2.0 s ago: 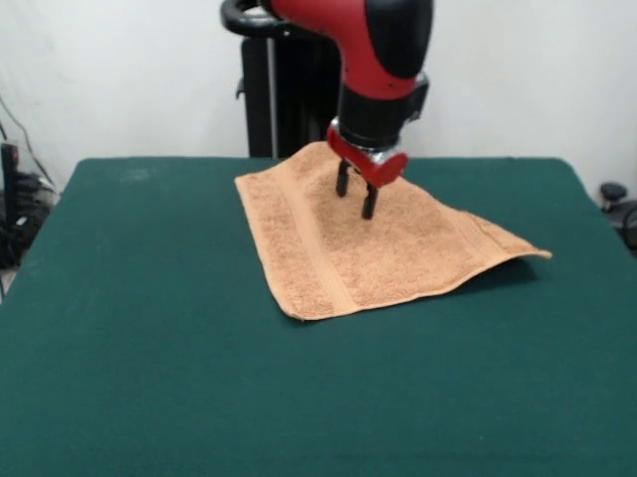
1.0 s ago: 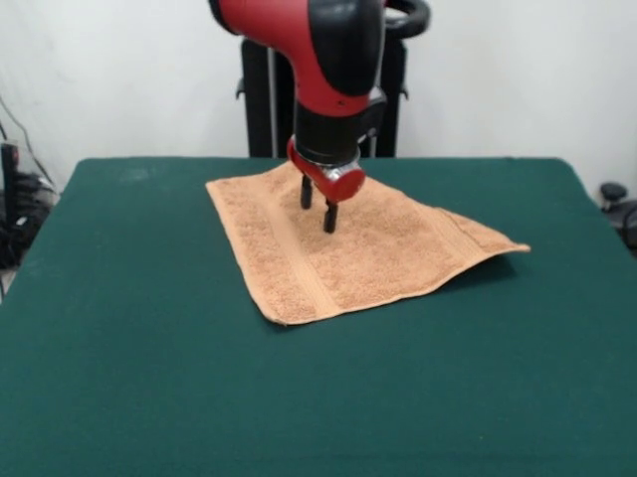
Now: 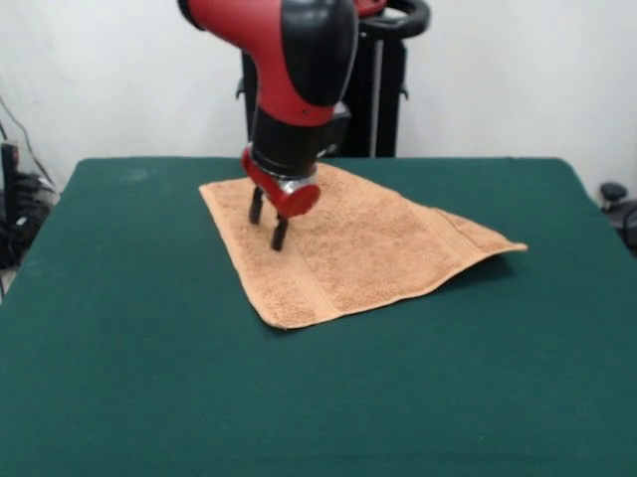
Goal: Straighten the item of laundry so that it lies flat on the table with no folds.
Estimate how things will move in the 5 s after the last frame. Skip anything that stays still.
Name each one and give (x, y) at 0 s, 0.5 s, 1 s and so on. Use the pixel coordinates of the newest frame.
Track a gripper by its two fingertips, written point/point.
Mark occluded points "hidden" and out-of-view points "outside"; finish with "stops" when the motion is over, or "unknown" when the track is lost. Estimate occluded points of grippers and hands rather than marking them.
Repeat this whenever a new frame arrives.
gripper: (274, 239)/(259, 219) (221, 256)/(207, 234) (212, 244)/(212, 244) (201, 233)/(201, 233) (212, 240)/(207, 231) (241, 250)/(228, 230) (275, 250)/(260, 232) (279, 262)/(263, 244) (275, 257)/(267, 249) (270, 253)/(270, 253) (269, 253)/(269, 253)

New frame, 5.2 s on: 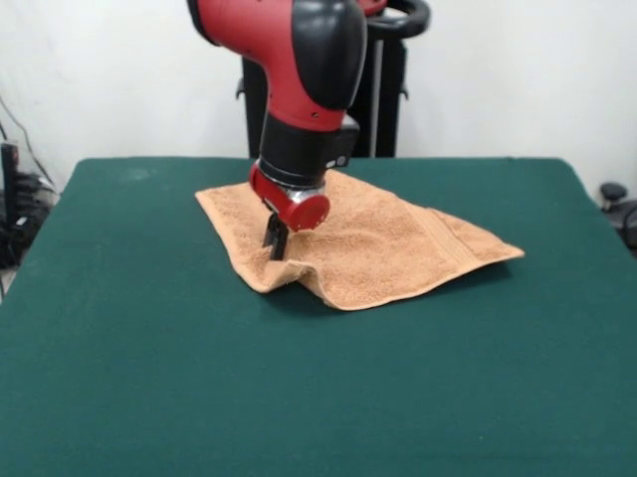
orange towel: (342, 240) (341, 241) (327, 247) (303, 257) (288, 263) (259, 274) (215, 293) (196, 305) stops
gripper: (269, 253)/(268, 253) (267, 254)/(267, 254) (247, 261)/(247, 261) (208, 278)/(208, 278) (196, 281)/(196, 281) (160, 295)/(160, 295) (108, 317)/(108, 317) (72, 334)/(59, 311) (66, 334)/(54, 311) (75, 303)/(62, 279) (127, 235)/(112, 213)

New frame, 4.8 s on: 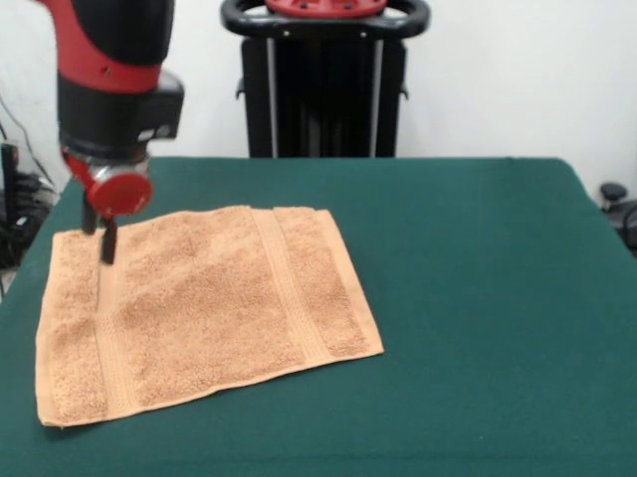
orange towel: (195, 306) (195, 306) (195, 306) (195, 306) (197, 307) (201, 309) (203, 310) (205, 308) (213, 302) (245, 280) (260, 269)
gripper: (104, 255)/(91, 233) (152, 219)/(138, 198) (199, 211)/(186, 191) (233, 203)/(222, 185) (265, 223)/(253, 206) (284, 243)/(272, 226) (284, 242)/(272, 225) (282, 233)/(282, 233) (283, 231)/(283, 231) (323, 203)/(323, 203) (327, 208)/(327, 208)

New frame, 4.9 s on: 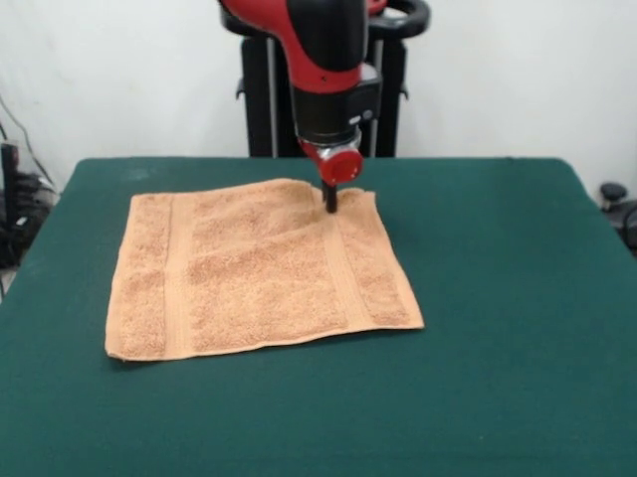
gripper: (327, 204)/(327, 204) (325, 211)/(325, 211) (323, 212)/(323, 212) (322, 213)/(322, 213) (321, 213)/(321, 213) (318, 210)/(318, 210) (308, 207)/(308, 207) (309, 206)/(309, 206) (311, 204)/(311, 204) stops

